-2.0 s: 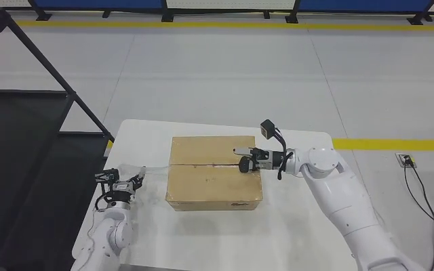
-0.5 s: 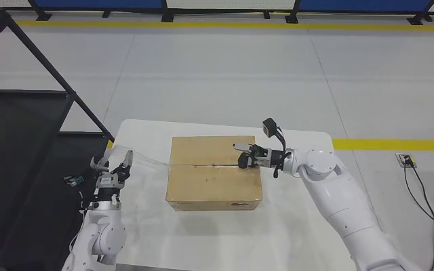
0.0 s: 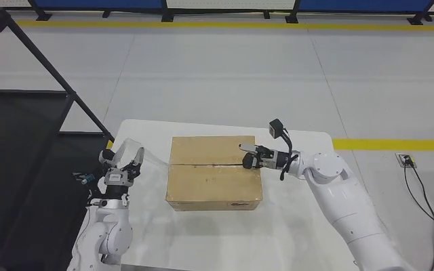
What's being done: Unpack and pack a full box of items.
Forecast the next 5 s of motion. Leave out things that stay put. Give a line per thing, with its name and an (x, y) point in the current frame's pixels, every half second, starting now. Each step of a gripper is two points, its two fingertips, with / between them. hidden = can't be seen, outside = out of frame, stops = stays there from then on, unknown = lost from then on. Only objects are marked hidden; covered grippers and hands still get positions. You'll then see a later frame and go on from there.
clear tape strip: (139, 151) (157, 146) (174, 146) (175, 145) (175, 144) (180, 147) (188, 154) stops
robot's left gripper: (104, 151)/(144, 149) (123, 144)/(163, 148) (136, 142)/(177, 151) (132, 140)/(172, 147) (131, 133)/(171, 143) (147, 126)/(184, 145) (150, 120)/(185, 141) (121, 124)/(163, 137) (127, 144)/(166, 162) (141, 136)/(179, 155) (143, 133)/(180, 152)
robot's right gripper: (240, 145)/(244, 160) (245, 146)/(248, 161) (248, 146)/(250, 162) (250, 146)/(251, 161) (251, 147)/(252, 161) (253, 148)/(253, 162) (253, 148)/(253, 163) (250, 148)/(260, 144) (242, 158)/(254, 150) (245, 161)/(256, 153) (237, 163)/(259, 148)

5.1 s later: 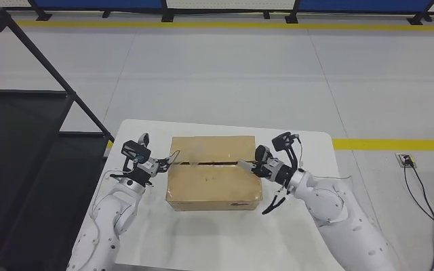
robot's left gripper: (143, 133)/(180, 152) (145, 135)/(182, 154) (145, 136)/(181, 155) (145, 136)/(181, 156) (145, 137)/(182, 157) (145, 138)/(182, 158) (145, 138)/(182, 158) (146, 138)/(183, 159) (139, 137)/(177, 157) (111, 147)/(152, 160) (117, 148)/(157, 163)
robot's right gripper: (235, 165)/(256, 150) (220, 171)/(253, 143) (202, 179)/(238, 149) (187, 174)/(214, 146) (188, 166)/(215, 144) (196, 168)/(229, 150) (206, 157)/(223, 147) (216, 147)/(219, 145) (216, 149)/(216, 149) (219, 150)/(219, 150) (212, 156)/(212, 156)

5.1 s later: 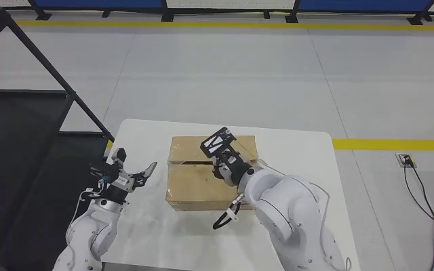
robot's left gripper: (118, 148)/(157, 164) (117, 146)/(156, 161) (138, 133)/(175, 155) (146, 129)/(182, 154) (148, 129)/(183, 155) (151, 132)/(186, 158) (156, 131)/(189, 156) (159, 133)/(191, 158) stops
robot's right gripper: (212, 155)/(212, 155) (211, 158)/(211, 157) (209, 162)/(210, 162) (205, 163)/(205, 163) (199, 172)/(199, 172) (202, 167)/(203, 167) (209, 165)/(209, 165) (215, 159)/(215, 159) (219, 155)/(219, 156) (221, 159)/(222, 159) (222, 151)/(232, 160)

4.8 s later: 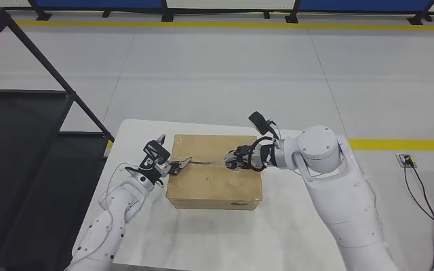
robot's left gripper: (161, 133)/(192, 159) (162, 134)/(193, 160) (163, 134)/(194, 160) (162, 133)/(193, 159) (163, 134)/(193, 159) (163, 135)/(194, 161) (163, 136)/(194, 162) (165, 137)/(195, 164) (163, 136)/(195, 163) (139, 131)/(176, 152) (119, 139)/(157, 155)
robot's right gripper: (224, 158)/(224, 159) (228, 137)/(246, 157) (207, 161)/(220, 158) (197, 183)/(197, 182) (192, 179)/(192, 179) (202, 164)/(202, 164) (212, 156)/(213, 156) (227, 152)/(228, 152) (237, 146)/(237, 146) (239, 143)/(240, 143) (225, 143)/(225, 143)

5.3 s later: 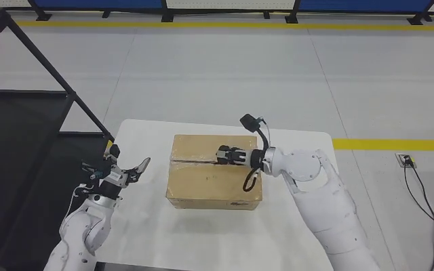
robot's left gripper: (111, 144)/(150, 159) (99, 152)/(139, 164) (99, 153)/(138, 166) (104, 152)/(143, 167) (106, 152)/(145, 167) (104, 154)/(143, 169) (102, 155)/(141, 170) (97, 158)/(137, 171) (97, 160)/(136, 173) (100, 160)/(138, 174) (101, 160)/(139, 174)
robot's right gripper: (215, 153)/(215, 153) (188, 158)/(188, 158) (195, 155)/(195, 156) (213, 151)/(213, 152) (235, 150)/(236, 150) (229, 147)/(230, 147) (213, 151)/(213, 151) (195, 154)/(195, 154) (182, 158)/(182, 159) (173, 167)/(173, 167) (181, 164)/(182, 165)

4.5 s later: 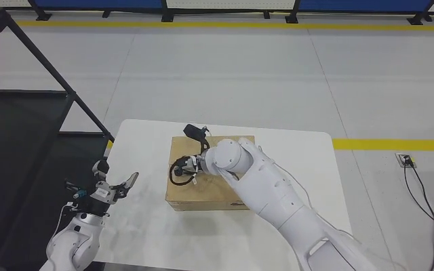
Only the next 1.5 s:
robot's right gripper: (173, 167)/(173, 167) (181, 164)/(182, 165) (208, 162)/(209, 162) (237, 155)/(237, 156)

